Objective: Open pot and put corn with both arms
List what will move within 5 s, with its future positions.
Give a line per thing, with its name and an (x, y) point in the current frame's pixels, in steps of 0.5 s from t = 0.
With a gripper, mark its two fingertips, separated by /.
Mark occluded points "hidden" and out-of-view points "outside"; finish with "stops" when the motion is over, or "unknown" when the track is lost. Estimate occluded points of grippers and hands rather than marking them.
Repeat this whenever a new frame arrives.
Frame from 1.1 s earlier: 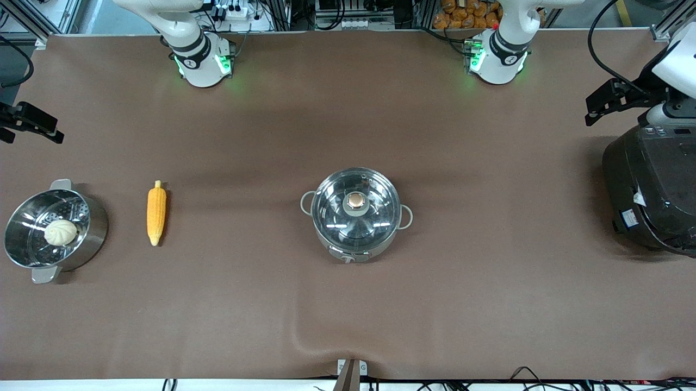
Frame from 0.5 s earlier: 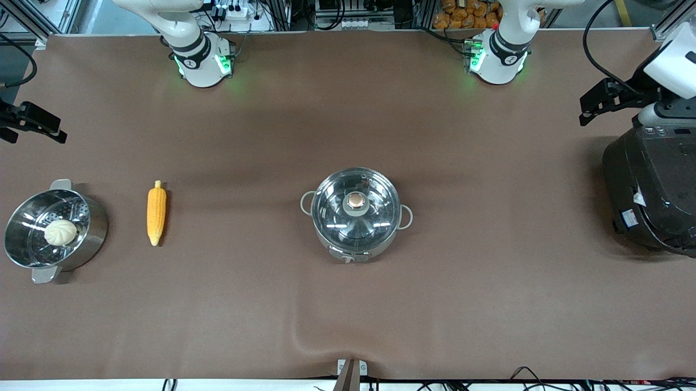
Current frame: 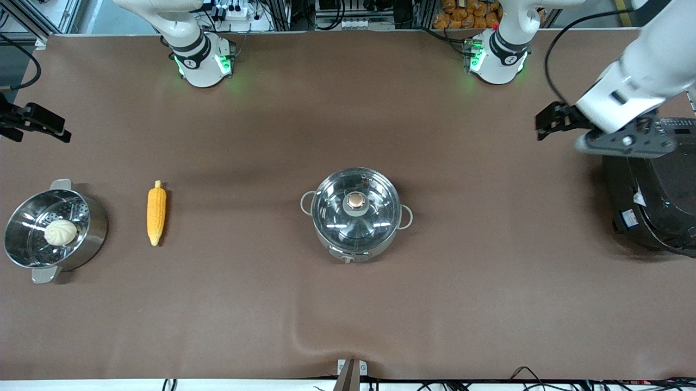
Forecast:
yellow corn cob: (157, 213) (157, 213) (157, 213) (156, 213) (155, 213) (156, 214) (167, 217) (260, 200) (338, 204) (348, 209) (349, 207)
glass pot lid with knob: (356, 206) (356, 206) (356, 206) (356, 206) (356, 206) (360, 207) (384, 213) (489, 243) (499, 242) (486, 241) (482, 242)
robot's left gripper: (539, 138)/(584, 142) (443, 172)/(482, 176) (356, 196)/(392, 198) (339, 200)/(373, 204) (338, 200)/(365, 202) (345, 202)/(362, 204) (372, 203)/(391, 203) (487, 244)/(506, 238) (501, 243)/(518, 239) (481, 242)/(497, 239) (477, 241)/(507, 236)
robot's right gripper: (24, 139)/(68, 139) (78, 189)/(116, 189) (117, 217)/(149, 217) (137, 215)/(166, 214) (149, 215)/(167, 214) (147, 213)/(157, 211) (173, 220)/(176, 219) (261, 202)/(266, 202) (344, 206)/(350, 206) (340, 209)/(360, 210) (283, 210)/(318, 214)

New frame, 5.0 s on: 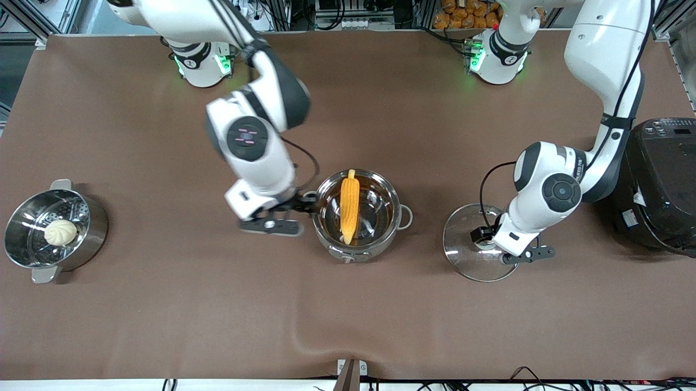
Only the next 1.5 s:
robot's left gripper: (478, 241)/(508, 236) (517, 222)/(554, 217) (544, 168)/(588, 165) (568, 121)/(618, 125)
robot's right gripper: (273, 211)/(309, 214) (161, 213)/(199, 221) (52, 188)/(96, 192) (22, 174)/(69, 174)

